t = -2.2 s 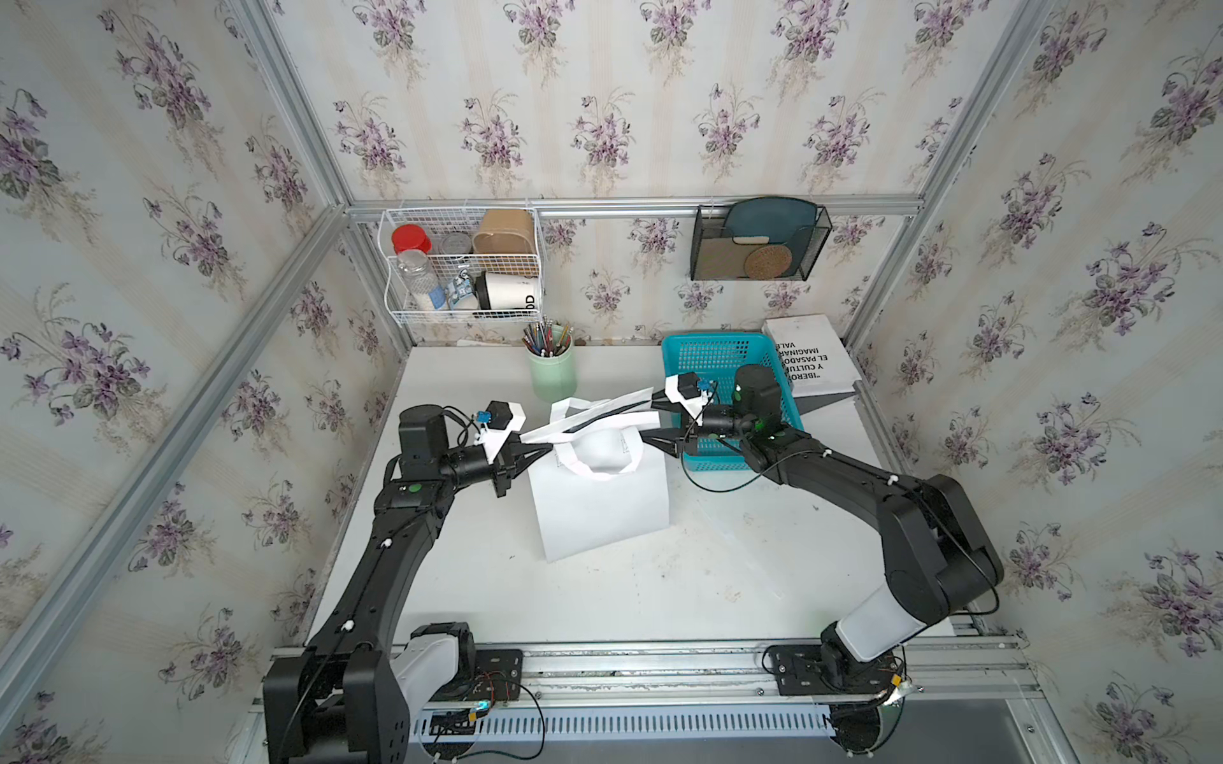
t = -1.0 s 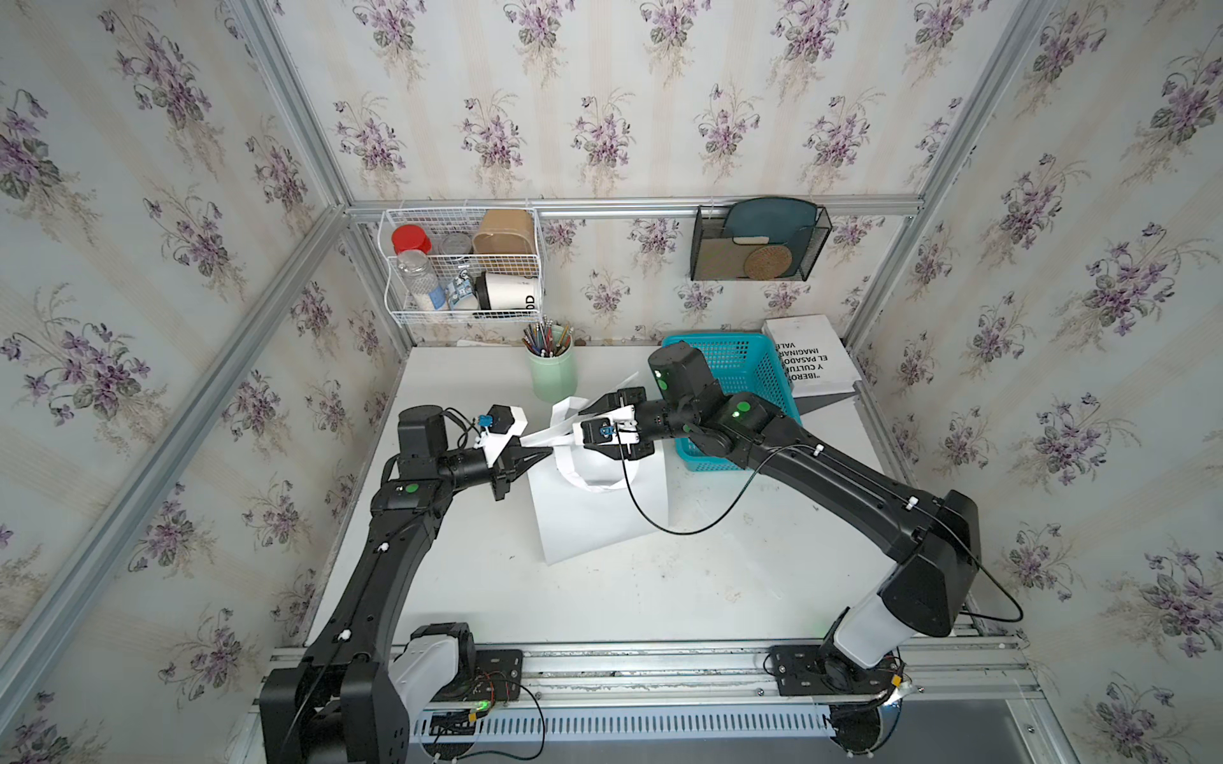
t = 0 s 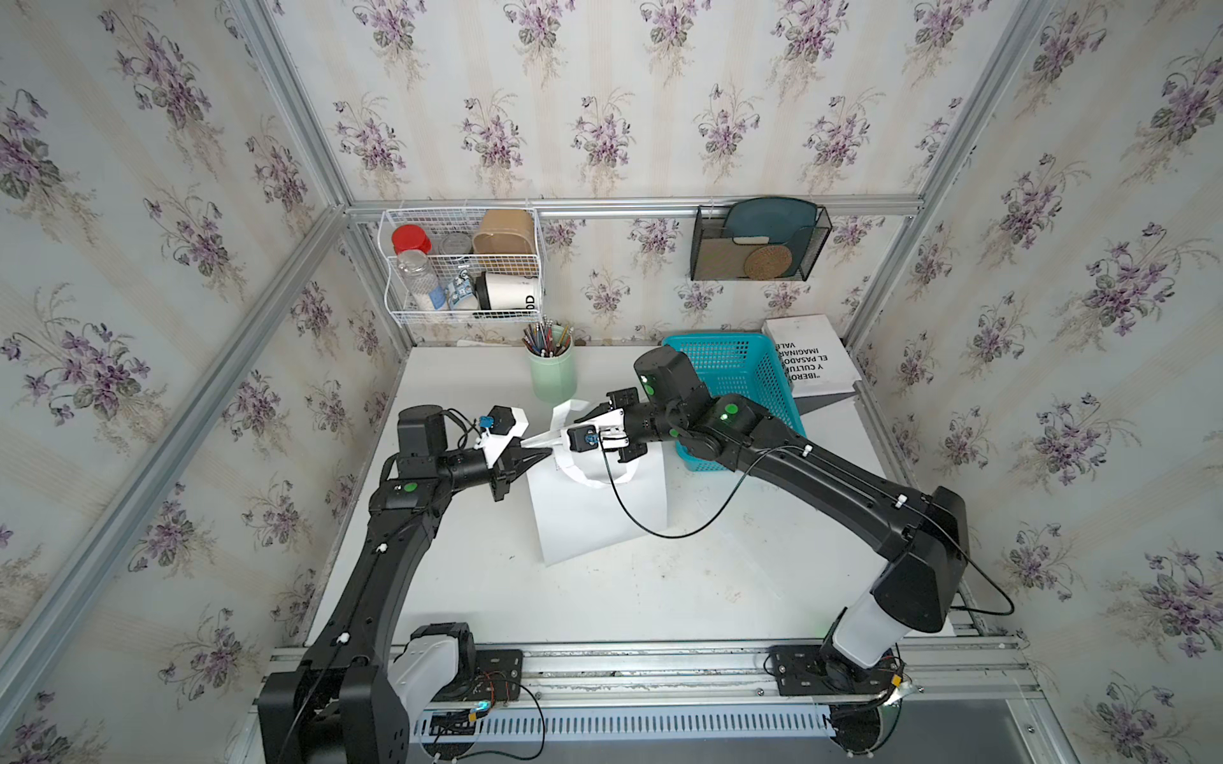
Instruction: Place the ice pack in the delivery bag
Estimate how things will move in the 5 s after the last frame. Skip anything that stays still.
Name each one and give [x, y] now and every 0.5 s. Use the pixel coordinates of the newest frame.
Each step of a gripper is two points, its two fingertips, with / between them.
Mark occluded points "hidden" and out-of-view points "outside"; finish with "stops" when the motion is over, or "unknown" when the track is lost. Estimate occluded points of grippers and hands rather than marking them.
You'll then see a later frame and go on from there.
robot's right gripper: [580, 435]/[577, 422] [581, 439]/[580, 433] [582, 437]/[582, 435] [584, 452]/[582, 443] [580, 461]/[577, 443] [585, 461]/[584, 444] [576, 452]/[577, 439] [576, 440]/[580, 424] [583, 408]/[585, 404] [612, 443]/[629, 396] [640, 448]/[663, 411]

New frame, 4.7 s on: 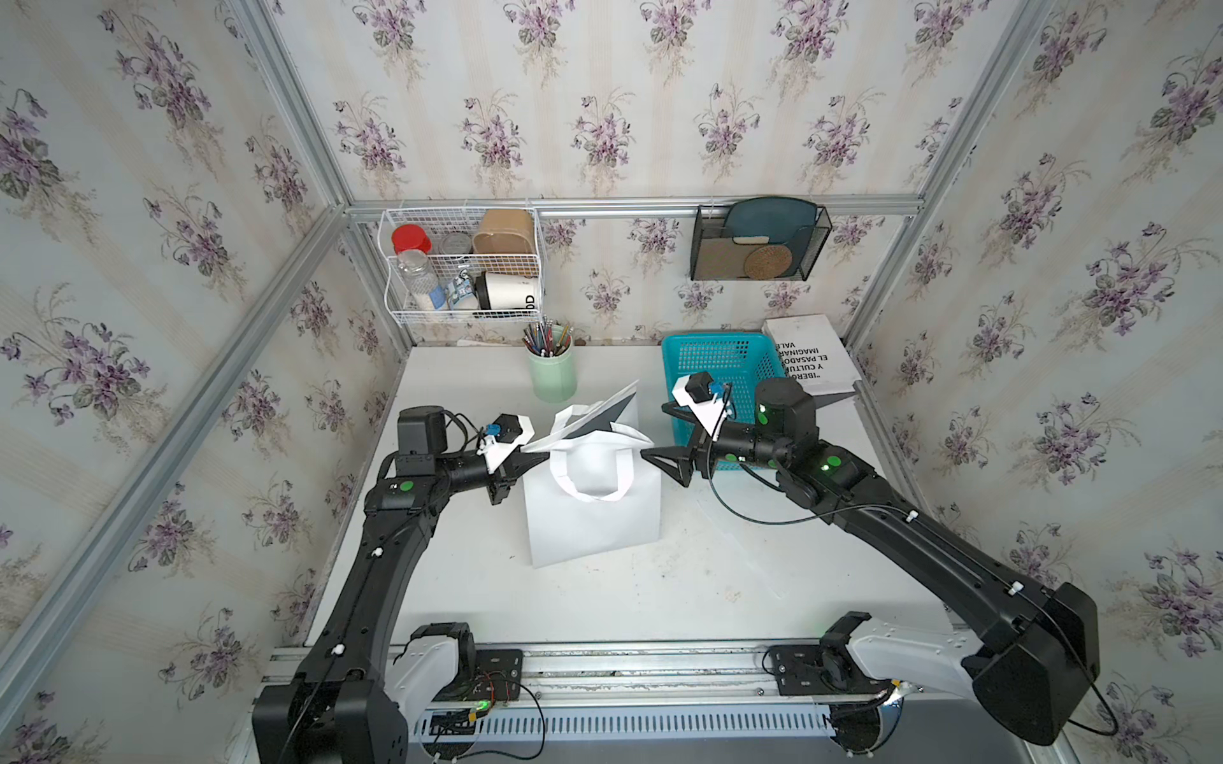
robot's right gripper: [641, 453]/[662, 410] [645, 440]/[665, 404] [630, 437]/[634, 395] [630, 432]/[629, 416] [638, 433]/[638, 431] [637, 435]/[638, 415] [625, 439]/[624, 414] [622, 439]/[621, 409] [617, 428]/[616, 417] [628, 425]/[628, 423] [642, 431]/[648, 400]

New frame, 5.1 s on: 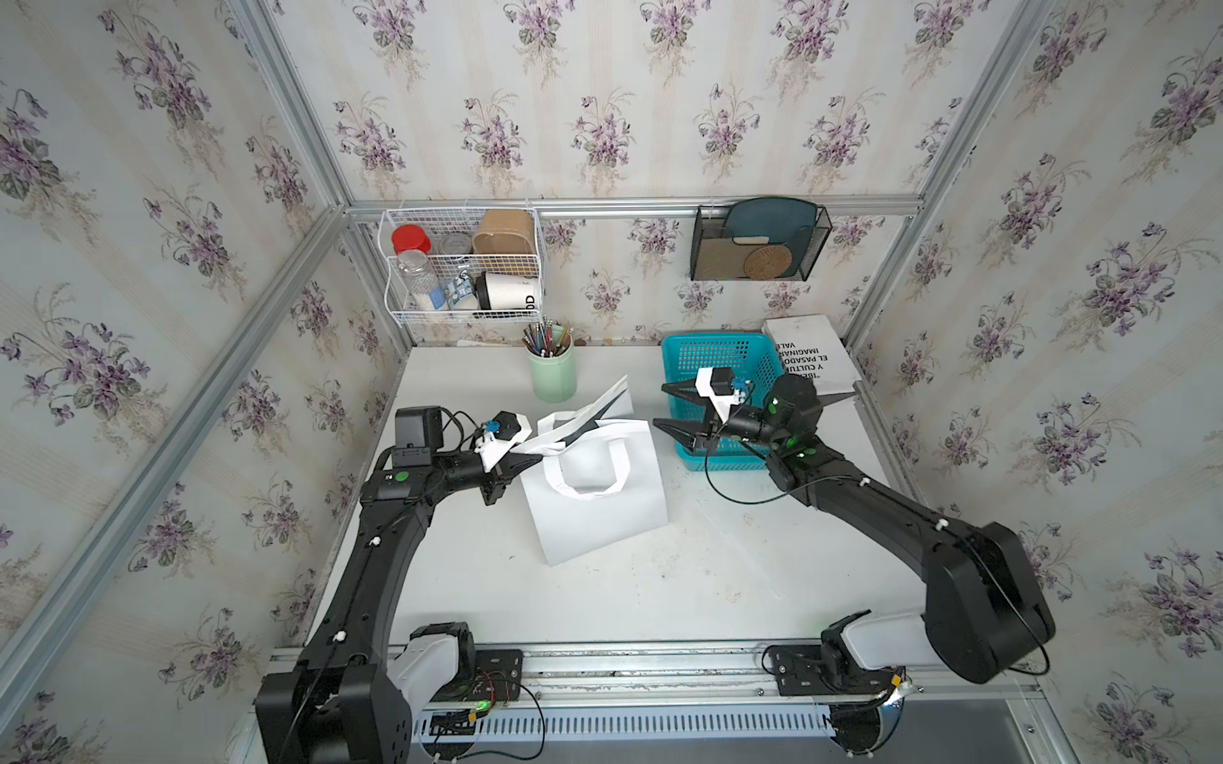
robot's left gripper: [540, 456]/[540, 457] [540, 456]/[541, 457] [541, 458]/[541, 459] [540, 461]/[540, 462] [538, 461]/[539, 462] [538, 463]/[539, 464] [538, 460]/[539, 462] [532, 454]/[545, 475] [492, 428]/[520, 457] [510, 429]/[535, 467] [503, 437]/[535, 465]
robot's right gripper: [653, 421]/[662, 388] [584, 463]/[580, 417] [567, 466]/[560, 419] [561, 455]/[555, 413] [568, 449]/[564, 423] [571, 432]/[570, 431] [574, 440]/[573, 438] [573, 431]/[573, 429] stops

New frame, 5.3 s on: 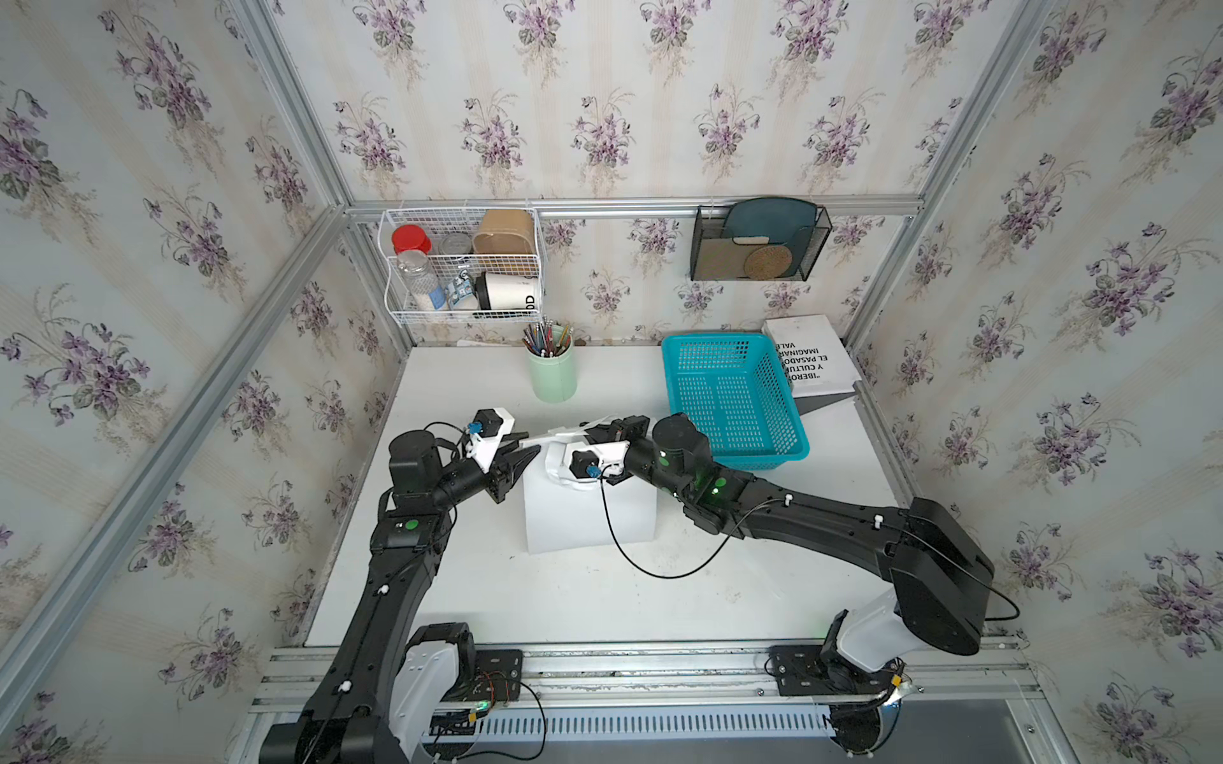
robot's left gripper: [527, 435]/[538, 447] [537, 447]/[538, 448] [539, 453]/[540, 454] [544, 459]/[544, 460] [545, 460]/[546, 461] [547, 463]/[547, 464] [549, 468]/[549, 469] [549, 464]/[550, 465] stops
robot's right gripper: [581, 428]/[582, 426] [582, 439]/[583, 437] [604, 445]/[611, 404] [598, 403]/[610, 369] [583, 446]/[588, 415] [585, 414]/[595, 388] [603, 412]/[611, 378] [608, 407]/[620, 374] [644, 481]/[659, 428] [645, 499]/[670, 460] [655, 443]/[668, 430]

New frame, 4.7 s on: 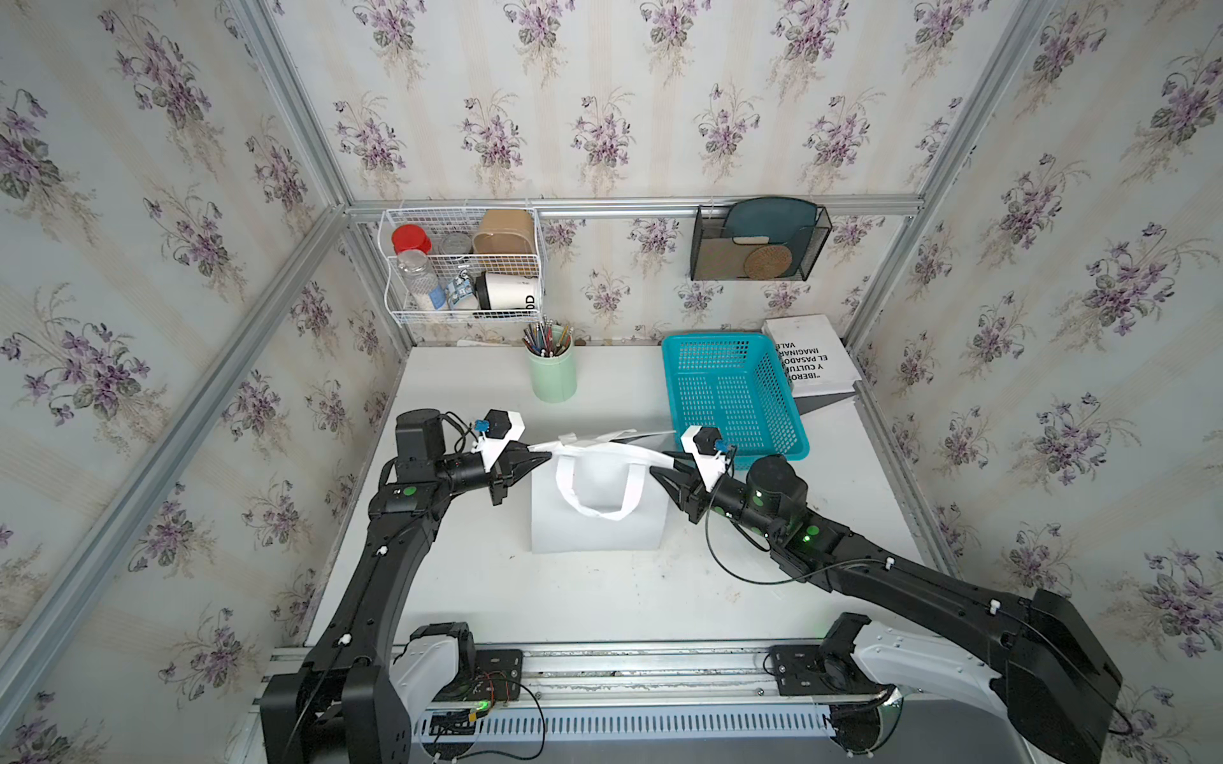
robot's left gripper: [550, 453]/[551, 455] [551, 455]/[552, 456] [552, 452]/[552, 453] [551, 448]/[551, 449] [549, 443]/[549, 444] [548, 447]/[548, 448] [532, 430]/[541, 448] [482, 358]/[512, 384] [558, 369]/[574, 391] [580, 403]/[591, 423] [577, 399]/[592, 417]
robot's right gripper: [652, 467]/[664, 454] [644, 448]/[668, 424] [637, 436]/[646, 406] [633, 432]/[635, 419] [636, 426]/[636, 425] [642, 431]/[642, 430] [640, 426]/[641, 424] [641, 429]/[642, 427] [639, 437]/[639, 435] [641, 431]/[641, 429] [639, 427]/[640, 425]

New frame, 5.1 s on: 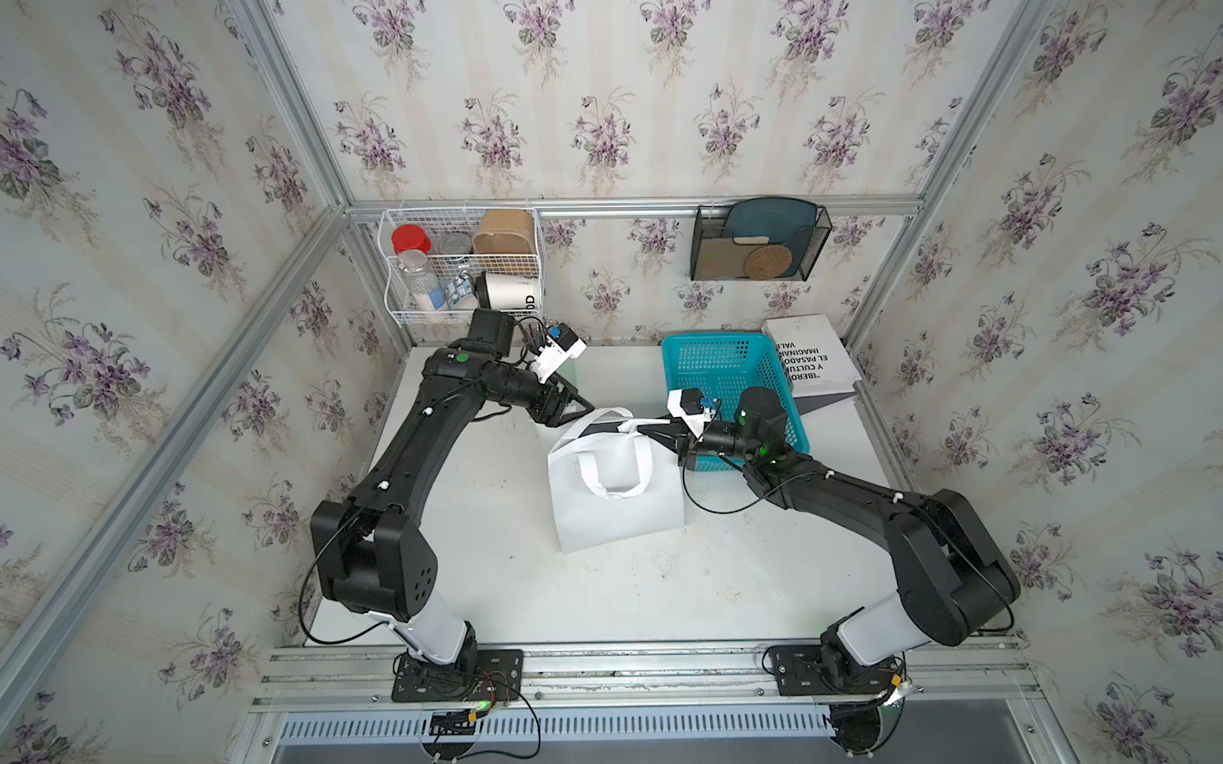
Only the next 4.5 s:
robot's left gripper: [577, 393]/[592, 409] [565, 387]/[585, 400] [529, 408]/[557, 433] [529, 423]/[556, 452] [541, 437]/[563, 472] [533, 414]/[560, 436] [549, 394]/[563, 412] [565, 417]/[570, 428] [583, 417]/[586, 428] [568, 415]/[574, 430]

